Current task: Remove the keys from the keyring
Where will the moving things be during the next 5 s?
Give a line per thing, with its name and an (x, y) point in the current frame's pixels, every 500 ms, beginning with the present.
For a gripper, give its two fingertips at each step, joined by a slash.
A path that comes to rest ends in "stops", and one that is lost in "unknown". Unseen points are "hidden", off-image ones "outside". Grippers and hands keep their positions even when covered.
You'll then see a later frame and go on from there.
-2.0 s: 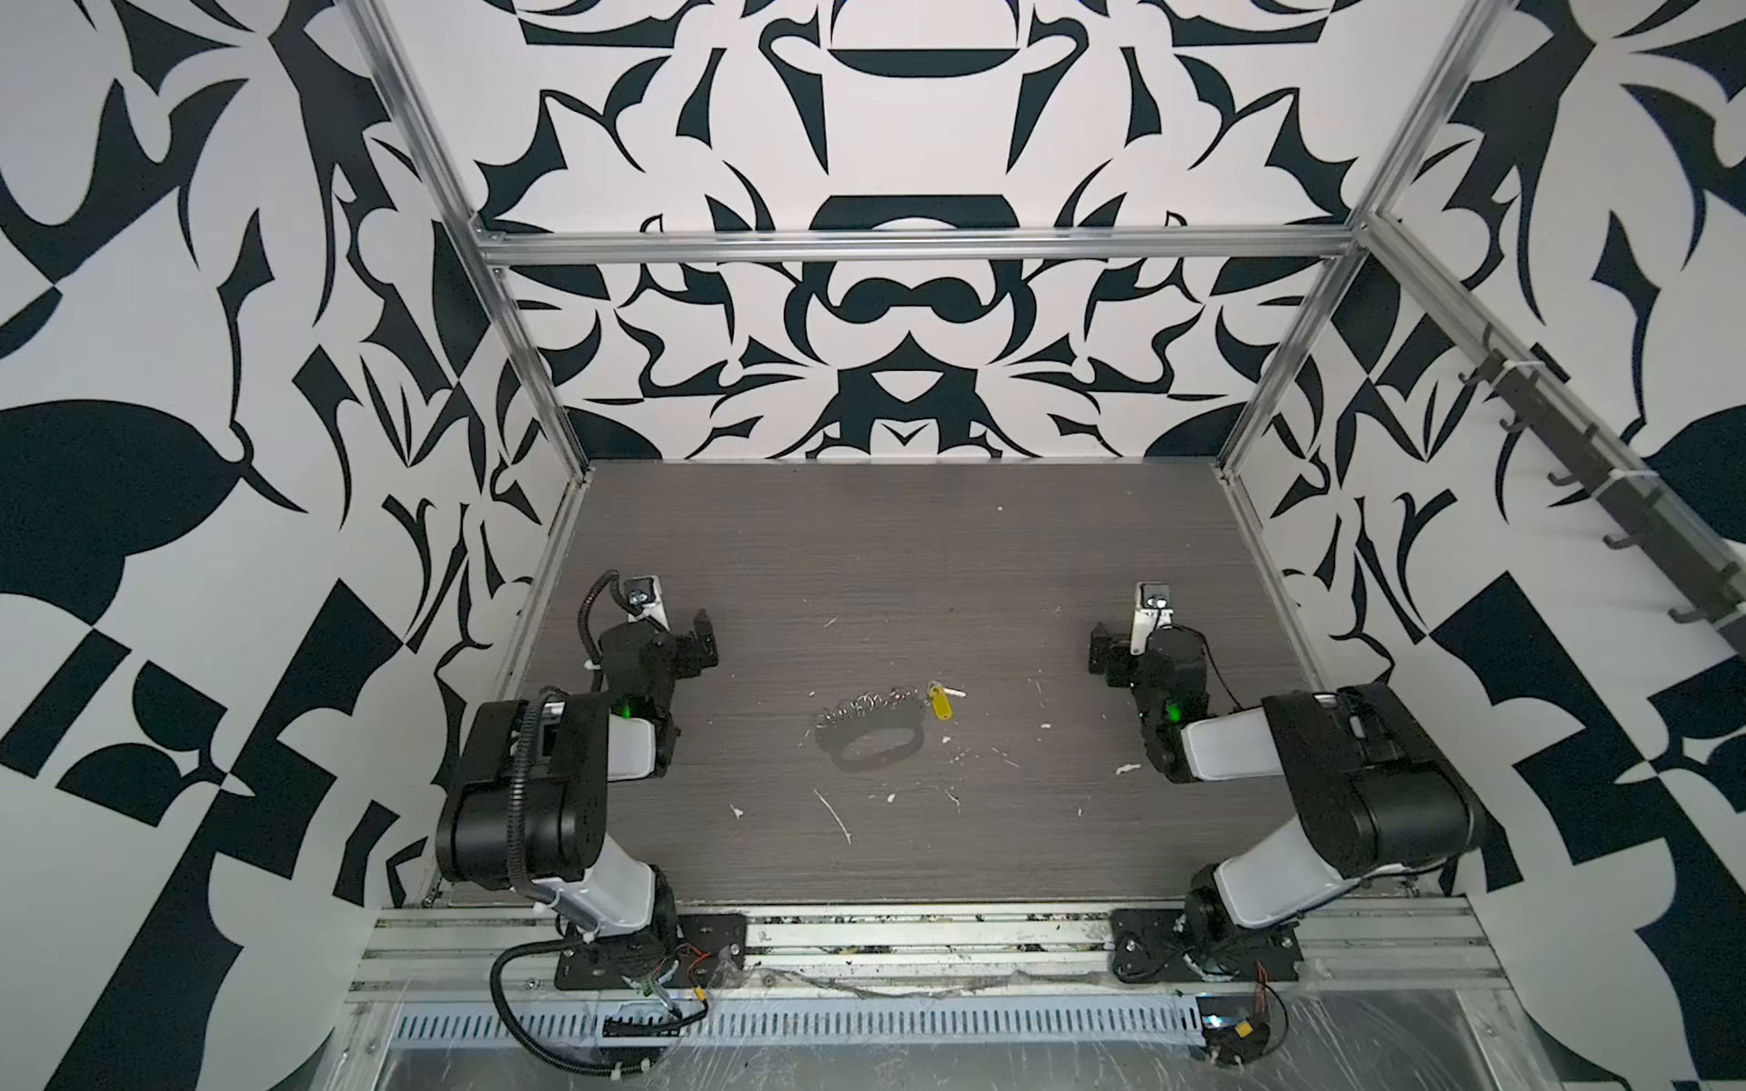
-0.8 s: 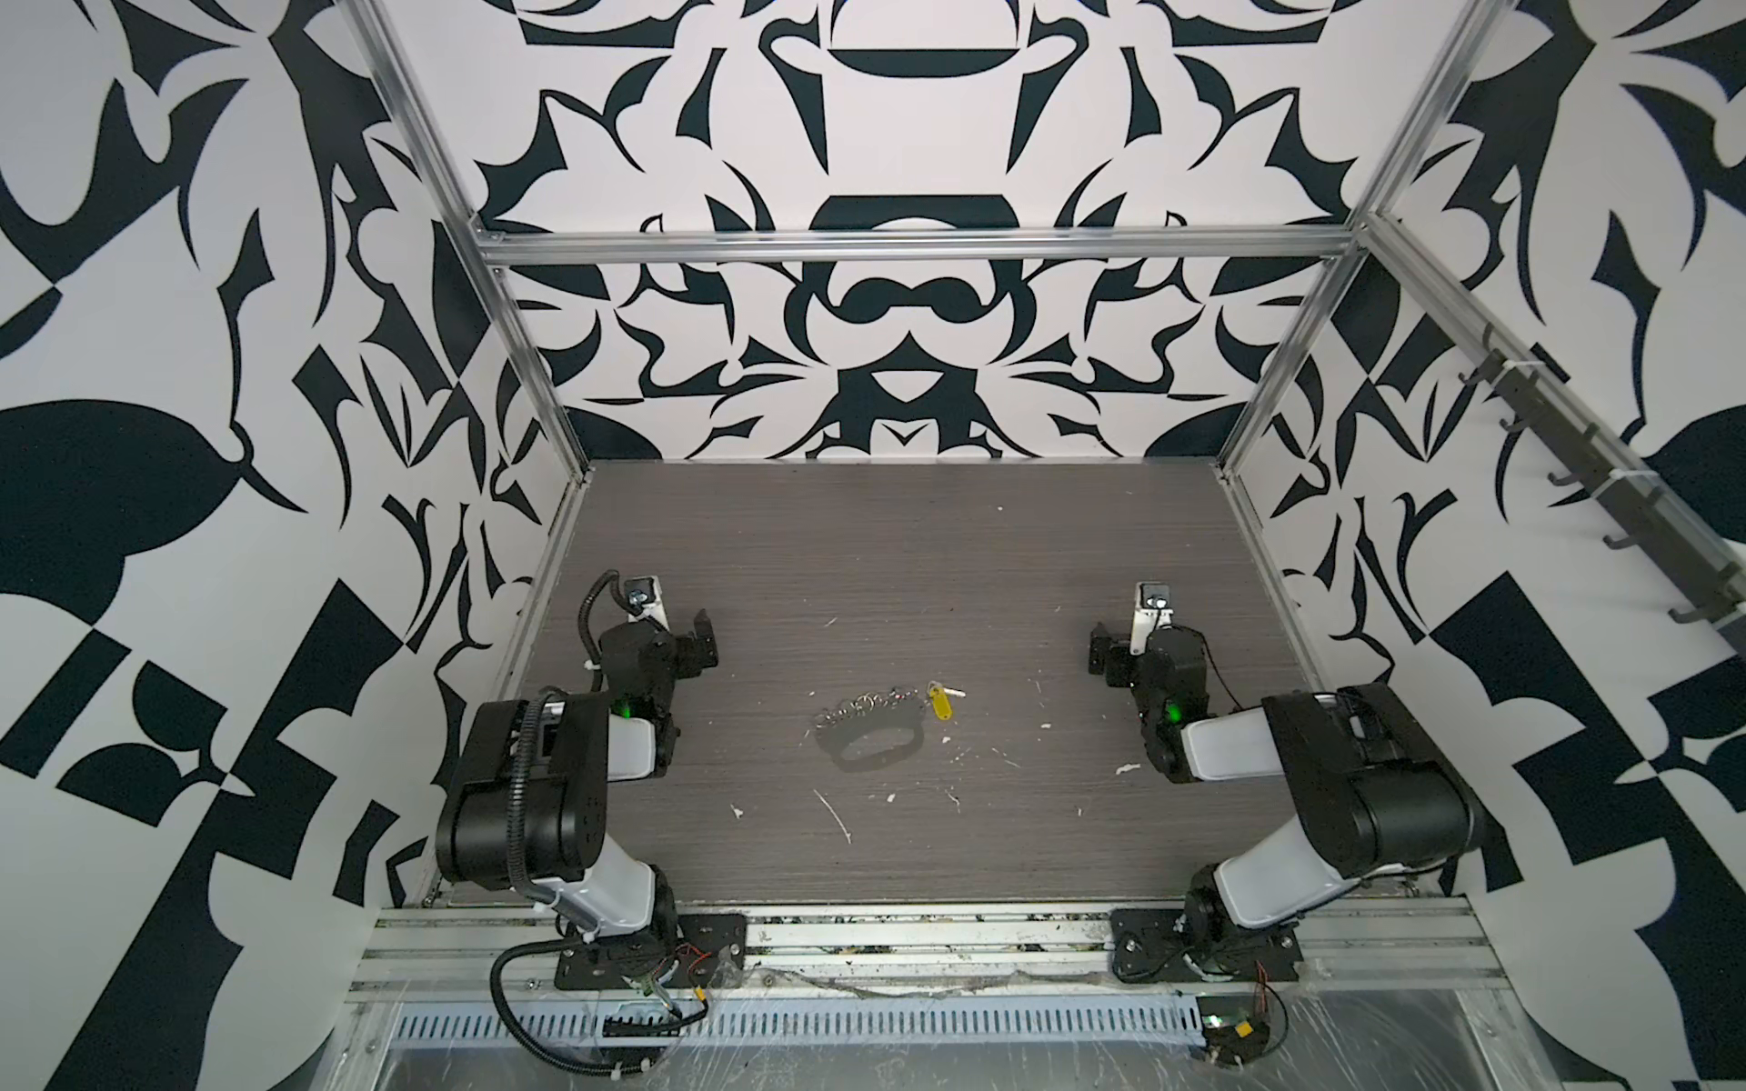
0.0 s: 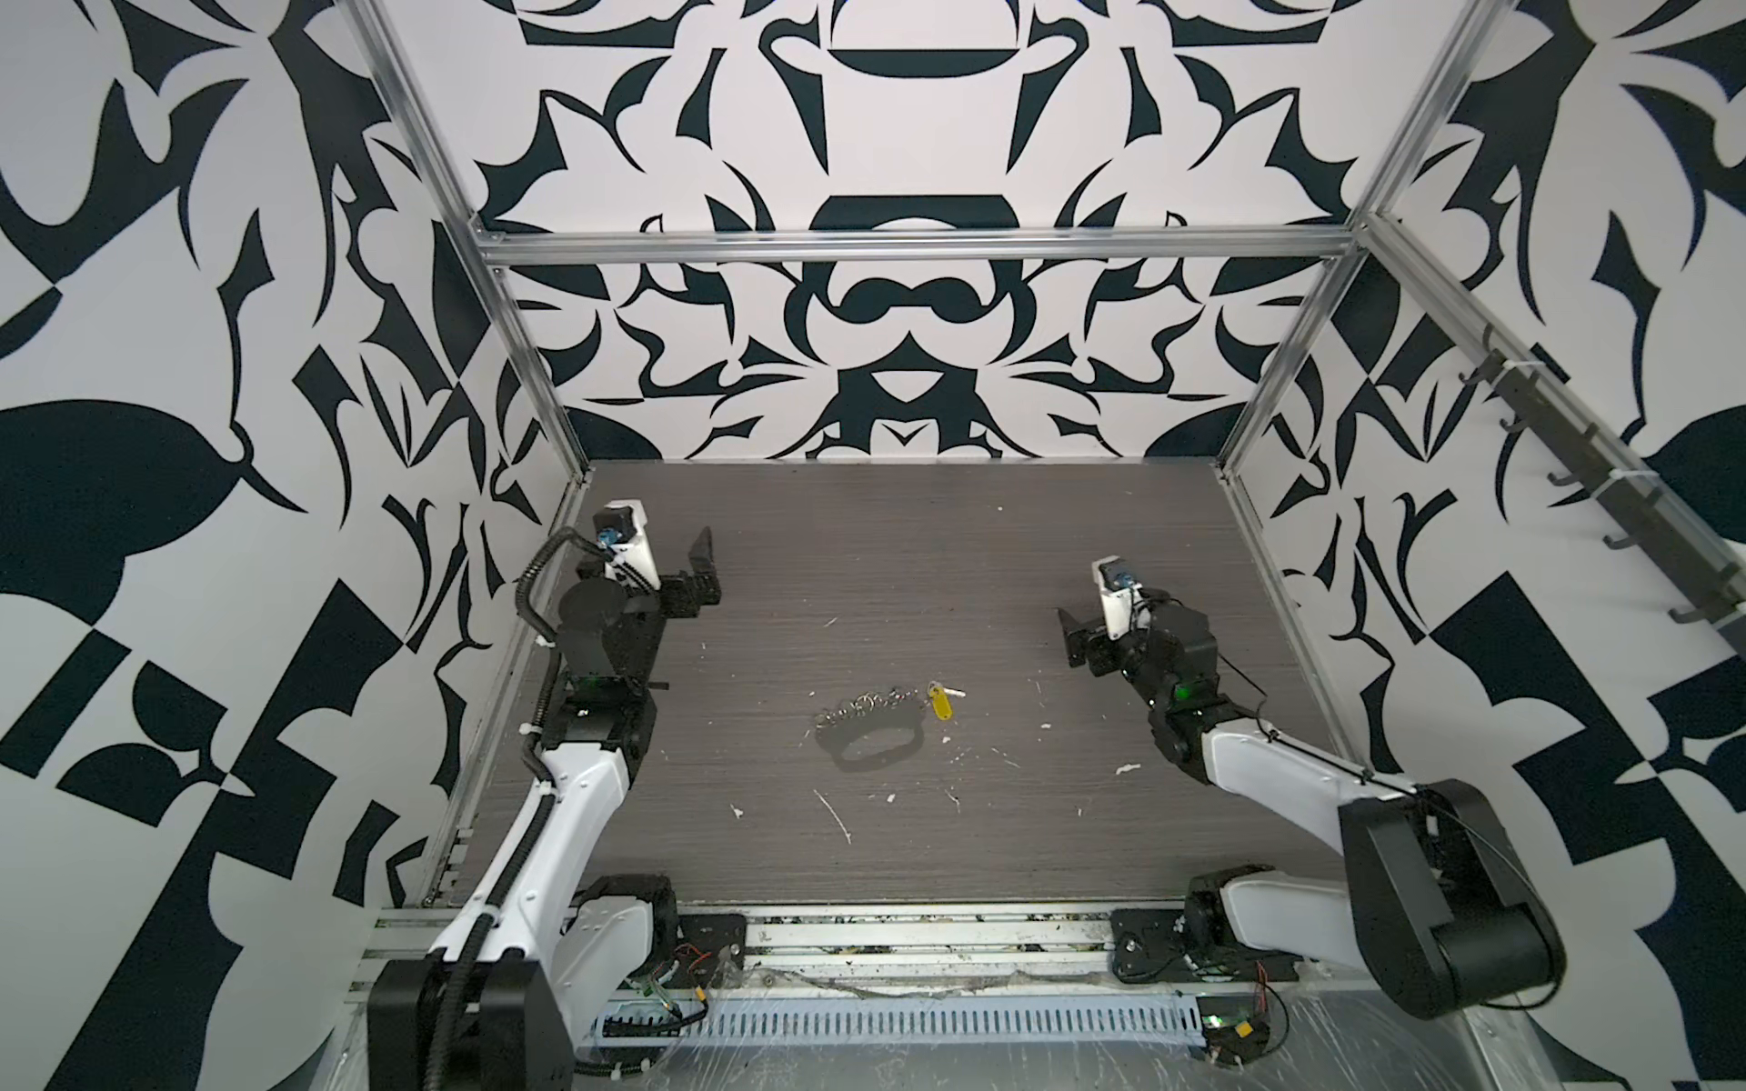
grey metal keyring plate: (870, 728) (870, 728) (870, 728) (870, 728) (870, 728) (870, 728) (872, 724) (898, 717) (898, 720) (895, 705) (903, 698)
yellow-capped key: (941, 701) (941, 701) hidden hidden hidden hidden (911, 701) (905, 693) (908, 693) (908, 678) (906, 673)
robot's left gripper: (633, 533)/(709, 531) (795, 650)/(859, 673) (808, 679)/(863, 702) (805, 687)/(858, 711) (803, 690)/(852, 711) (805, 690)/(850, 710) (820, 677)/(852, 706) (843, 688)/(867, 727) (888, 677)/(902, 724) (887, 650)/(894, 687) (895, 648)/(899, 675)
robot's right gripper: (1063, 611)/(1126, 590) (972, 709)/(985, 640) (954, 720)/(948, 681) (936, 718)/(928, 695) (931, 707)/(925, 693) (926, 701)/(925, 699) (903, 687)/(903, 687) (892, 680)/(892, 679) (905, 680)/(905, 679) (908, 665)/(908, 664) (902, 655)/(902, 654)

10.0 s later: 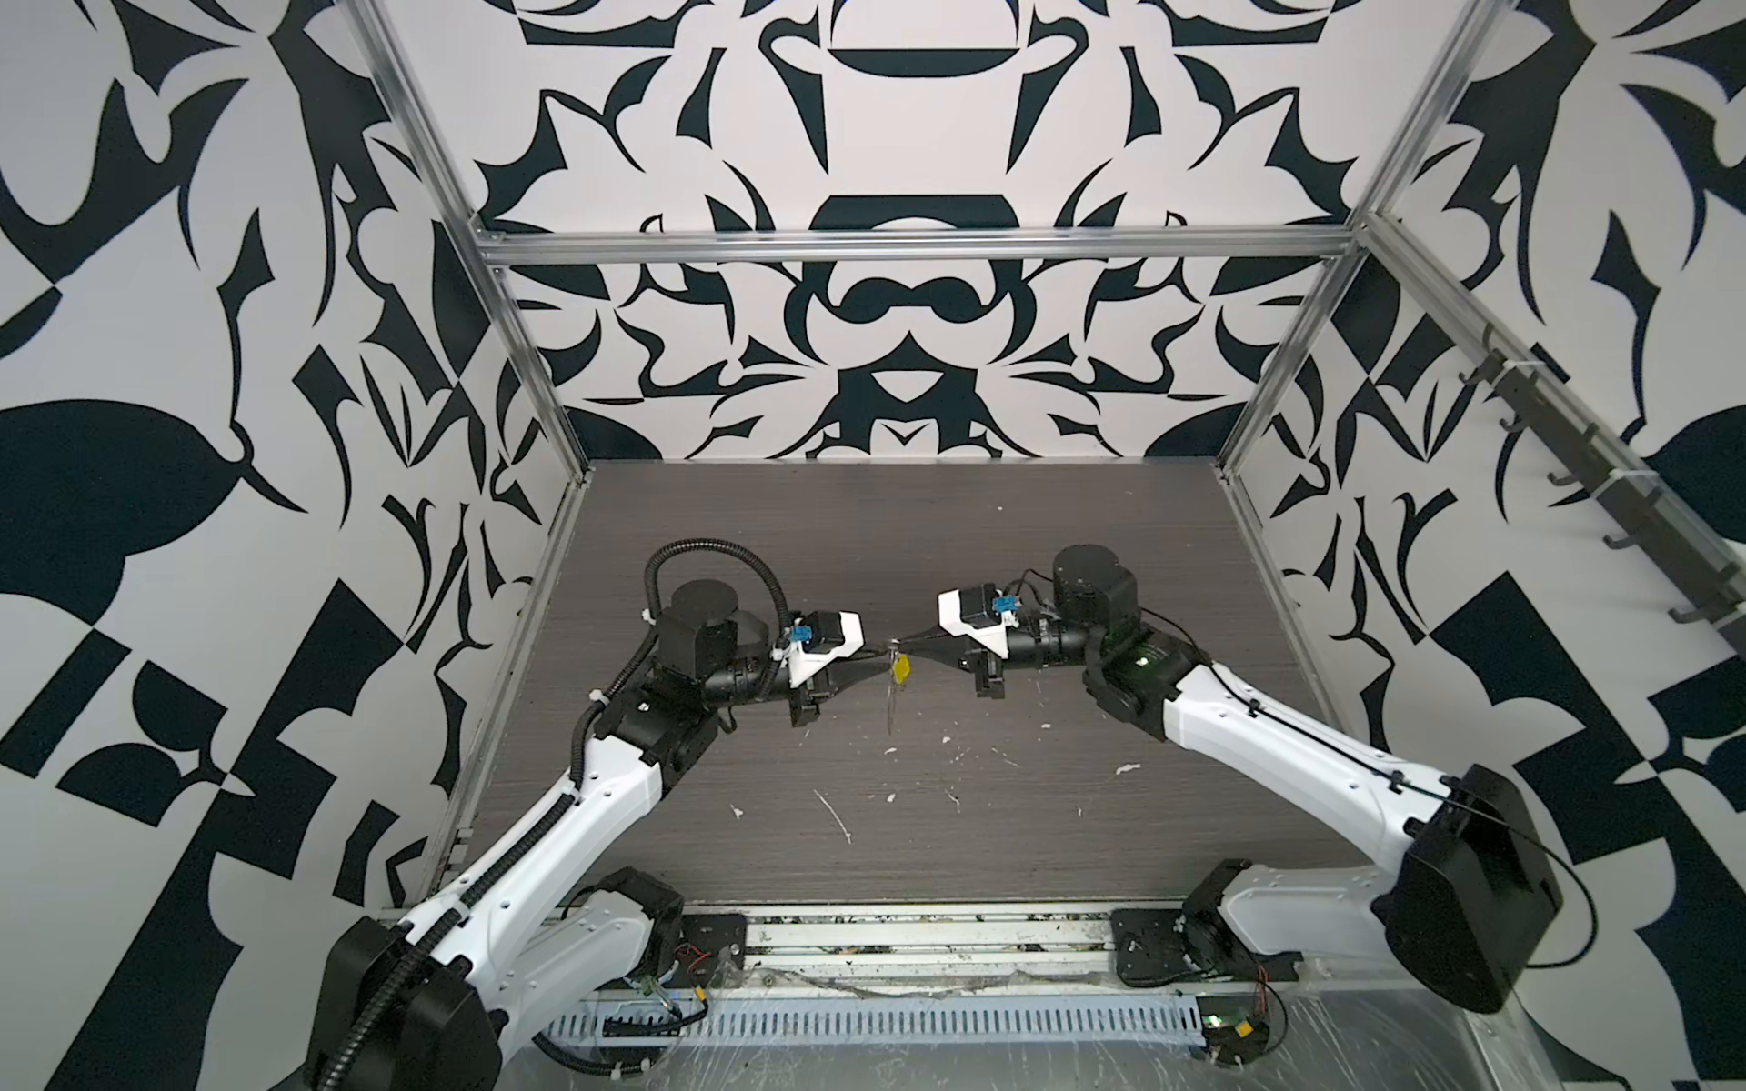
robot's right gripper: (900, 646)/(900, 645) (900, 654)/(900, 654) (901, 655)/(901, 655) (901, 656)/(901, 655) (900, 657)/(900, 656) (900, 655)/(900, 655) (908, 674)/(908, 642) (907, 677)/(908, 648) (891, 687)/(890, 656) (877, 683)/(875, 651) (876, 673)/(874, 661)

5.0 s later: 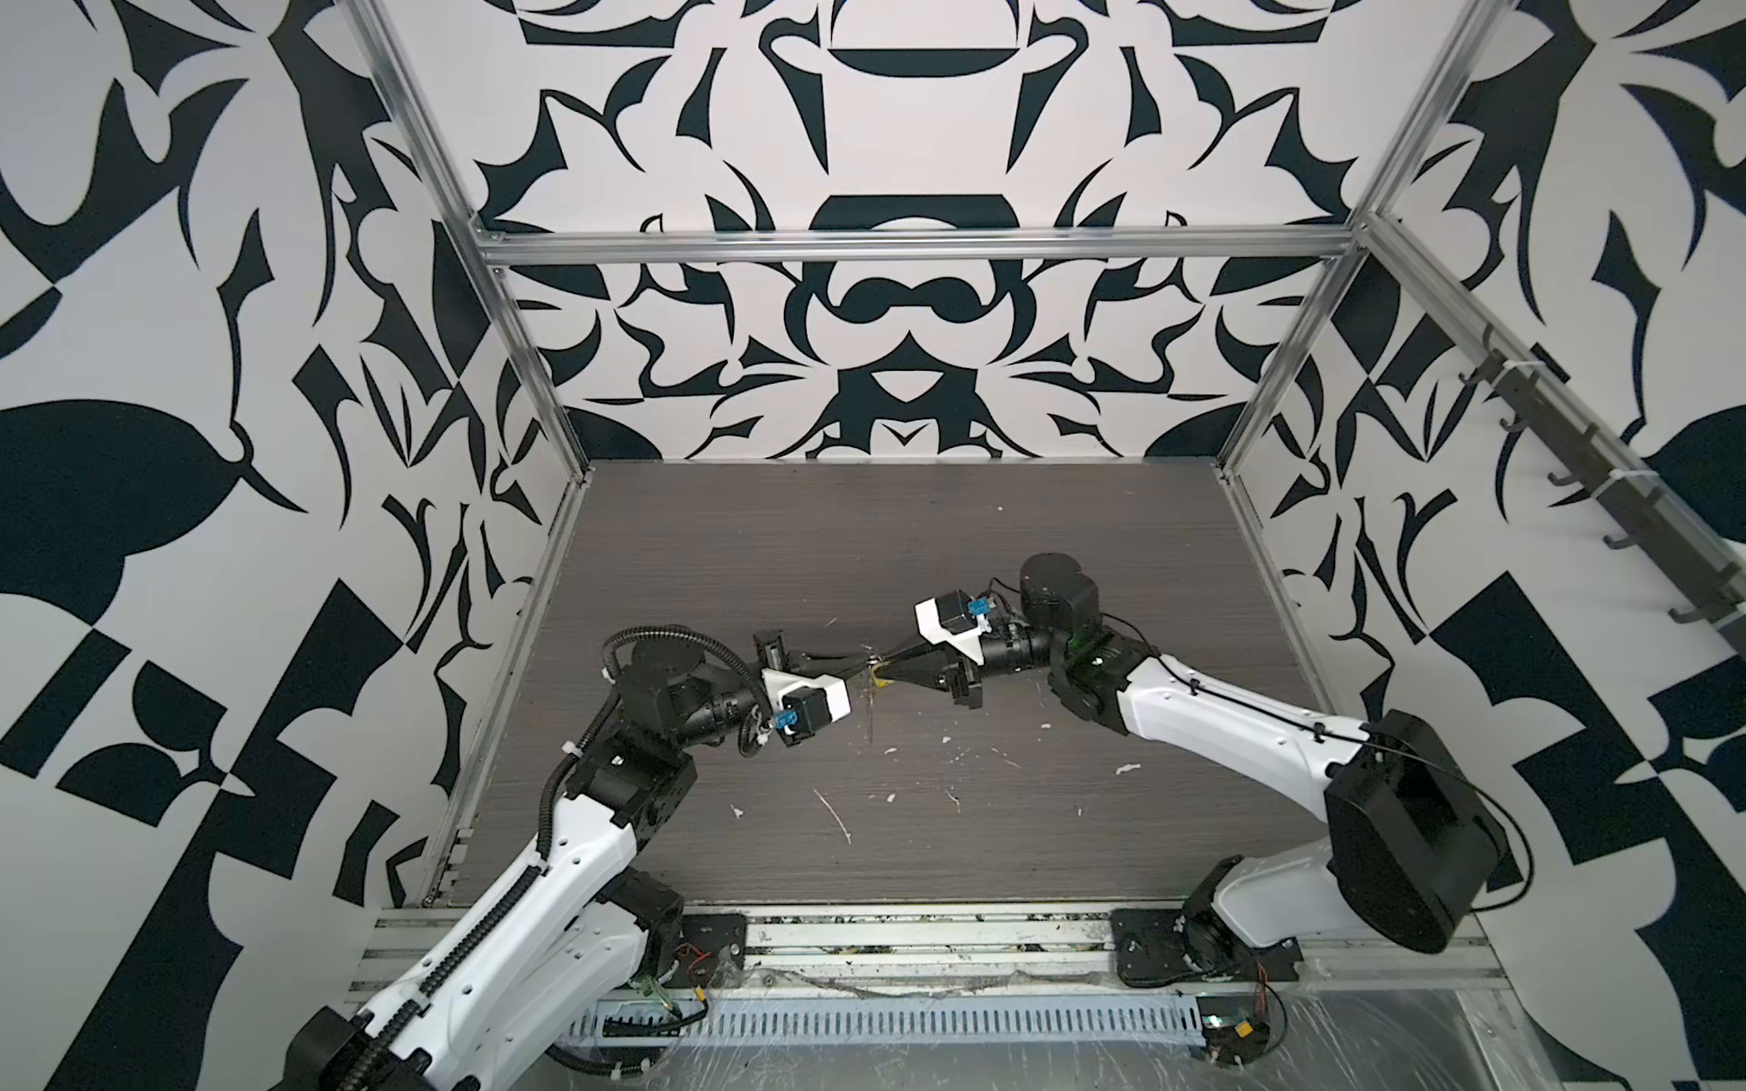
grey metal keyring plate: (870, 698) (872, 694) (854, 682) (862, 687) (884, 682) (892, 680) (892, 681) (892, 673) stops
yellow-capped key: (881, 676) (882, 662) (892, 652) (895, 657) (908, 649) (915, 636) (922, 627) (925, 619) (926, 616) (918, 619) (912, 626)
robot's left gripper: (869, 659)/(869, 660) (863, 656)/(863, 656) (859, 641)/(859, 642) (869, 643)/(869, 643) (876, 634)/(877, 635) (882, 629)/(882, 629) (884, 635)/(884, 635) (886, 632)/(886, 633) (888, 629)/(889, 630) (891, 633)/(891, 633) (896, 615)/(896, 616)
robot's right gripper: (876, 673)/(874, 663) (885, 664)/(885, 660) (889, 654)/(890, 650) (896, 661)/(896, 658) (898, 652)/(898, 649) (902, 645)/(903, 642) (903, 645)/(903, 642) (907, 641)/(906, 640) (907, 638)/(905, 637) (899, 639)/(898, 638) (890, 663)/(882, 655)

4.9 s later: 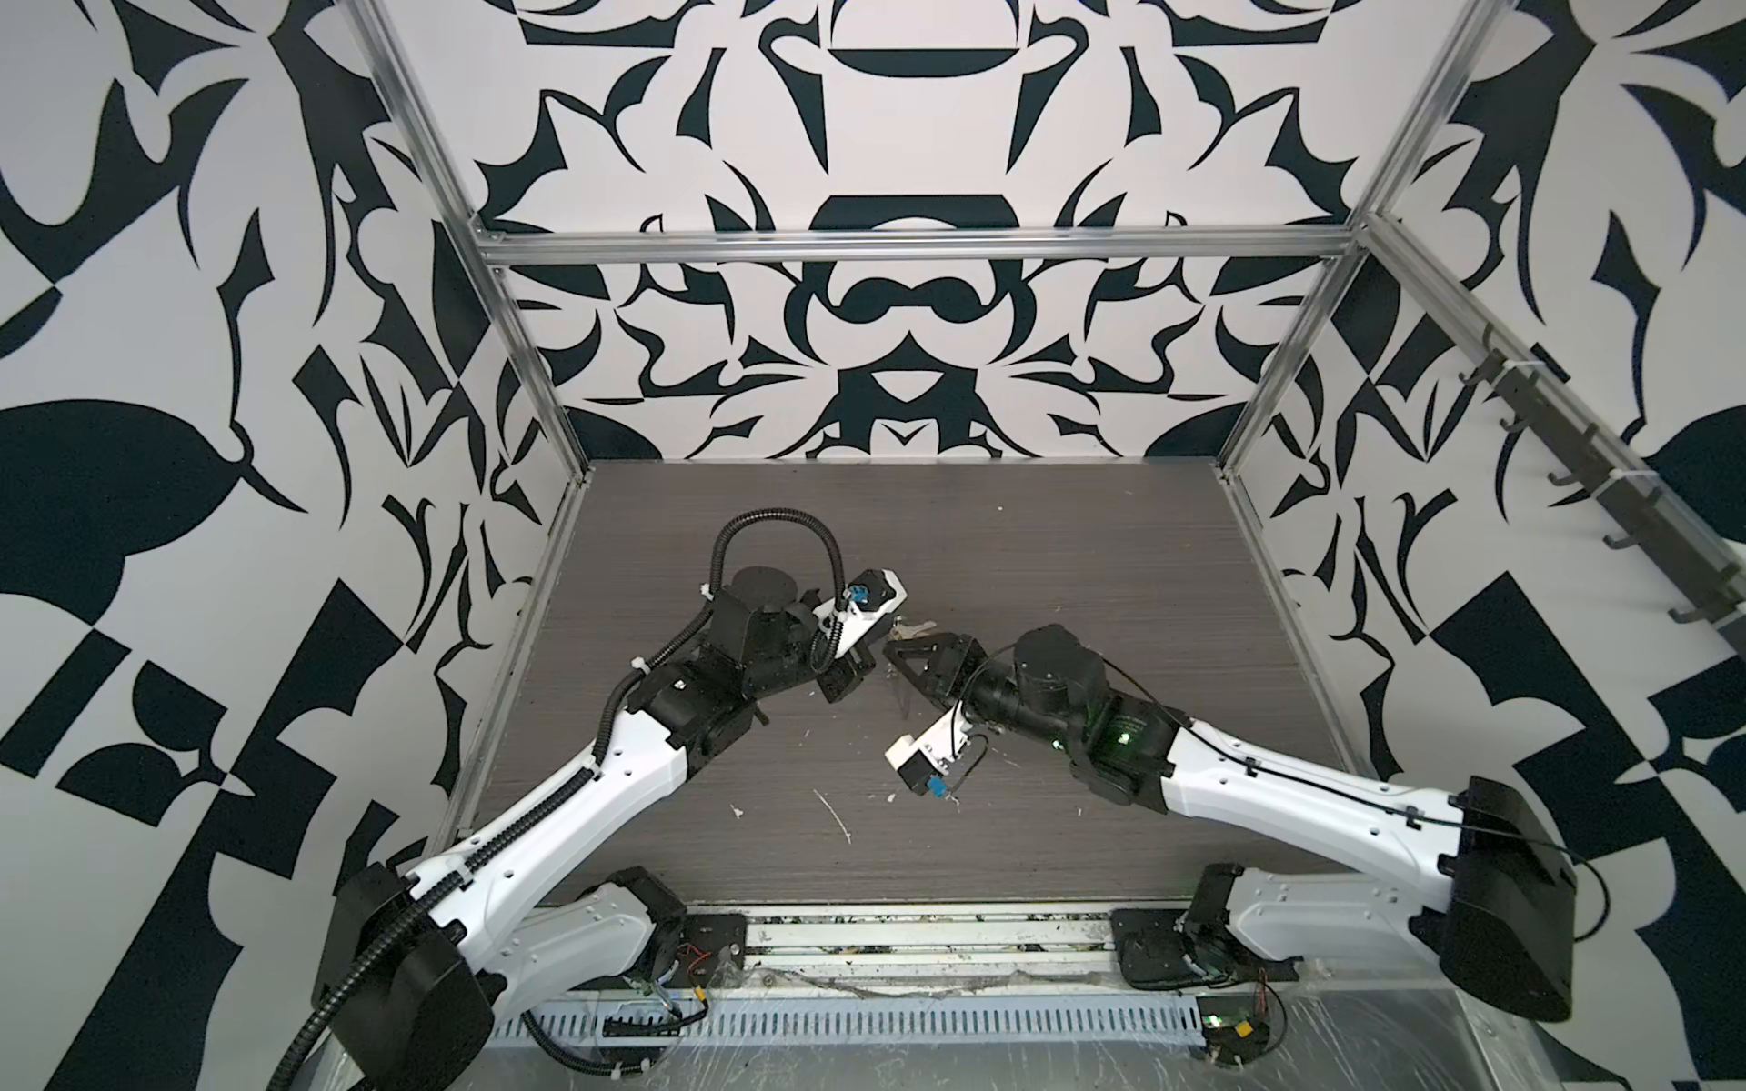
grey metal keyring plate: (889, 663) (884, 660) (904, 634) (936, 597) (938, 561) (938, 556) (938, 556) (930, 551) stops
yellow-capped key: (914, 627) (903, 619) (916, 600) (938, 584) (941, 552) stops
robot's left gripper: (894, 623)/(894, 623) (897, 615)/(898, 615) (911, 590)/(911, 590) (935, 557)/(935, 557) (939, 516)/(939, 516) stops
robot's right gripper: (893, 654)/(887, 647) (891, 665)/(880, 652) (921, 597)/(927, 566) (1034, 479)/(1060, 432) (1001, 521)/(1008, 493) (987, 504)/(989, 486) (959, 527)/(959, 508) (953, 519)/(953, 502) (944, 509)/(944, 504) stops

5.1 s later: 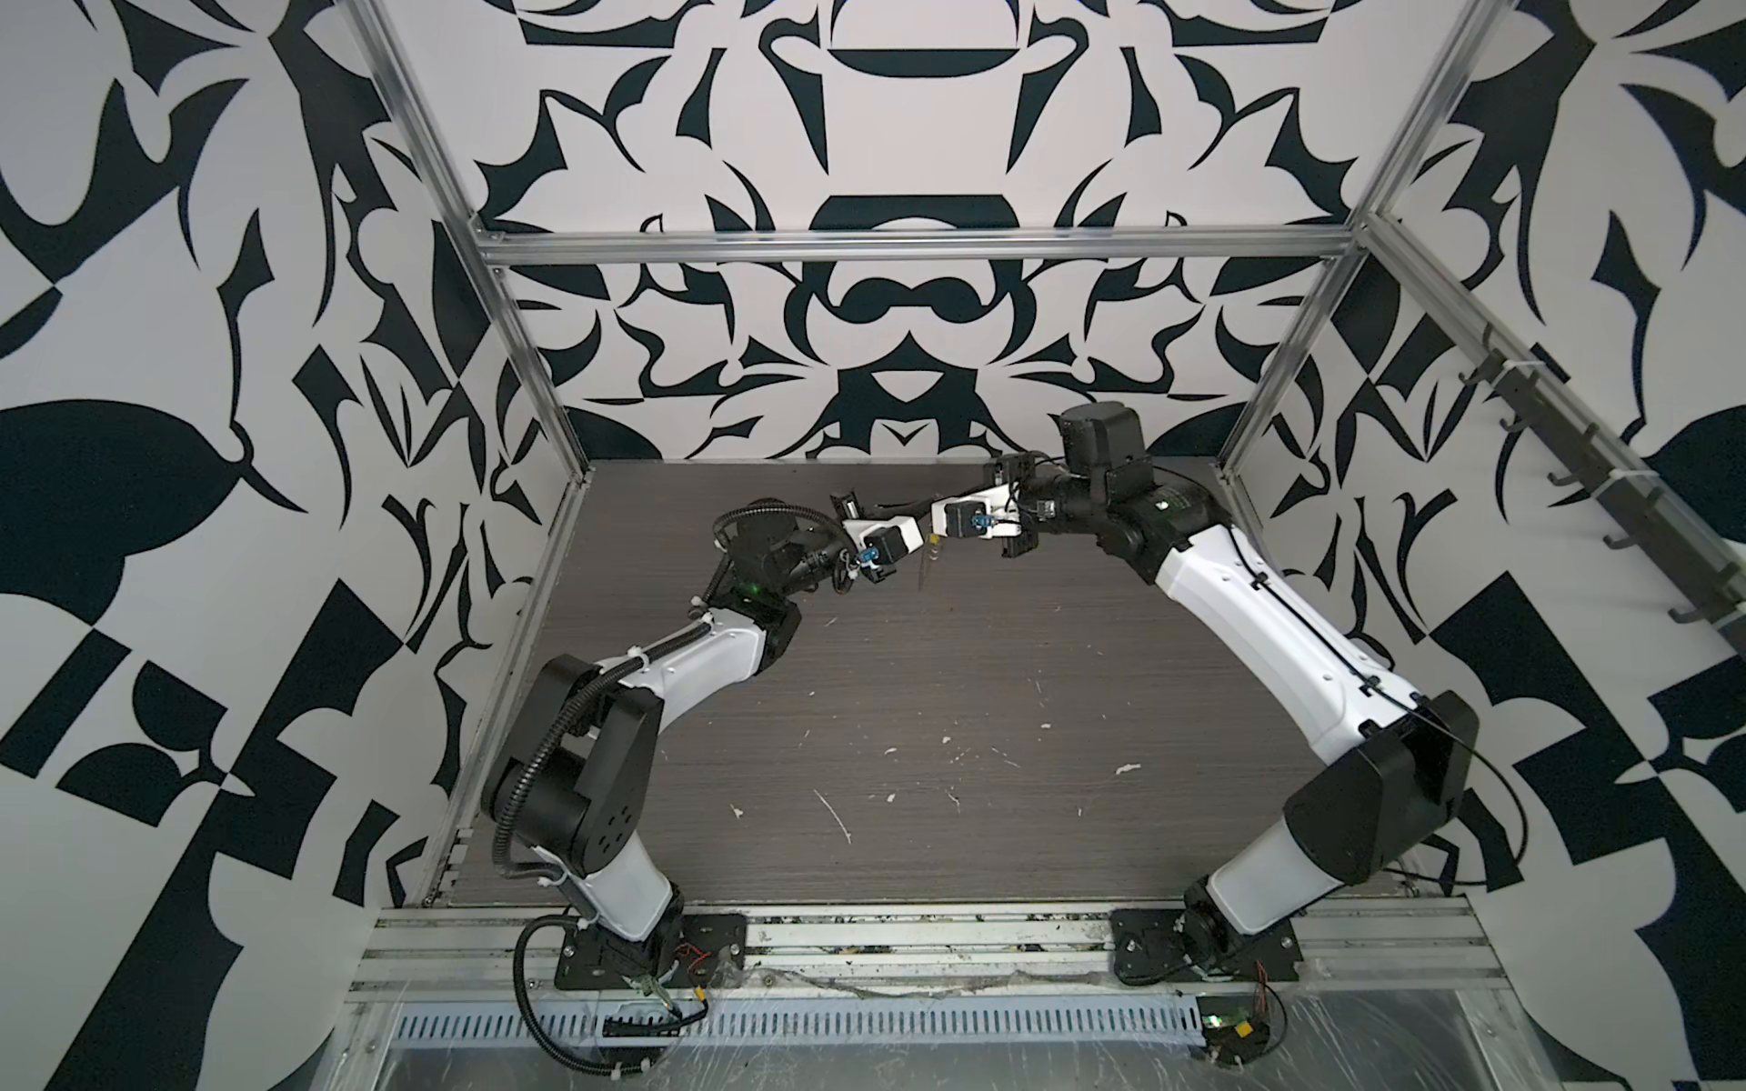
yellow-capped key: (933, 543) (938, 543) (938, 540) hidden (941, 529) stops
robot's left gripper: (936, 503)/(936, 503) (932, 507)/(932, 507) (923, 494)/(929, 509) (894, 496)/(908, 525) (907, 505)/(925, 527) (912, 501)/(929, 520) (924, 498)/(940, 515) (931, 490)/(942, 501) (936, 484)/(939, 488) stops

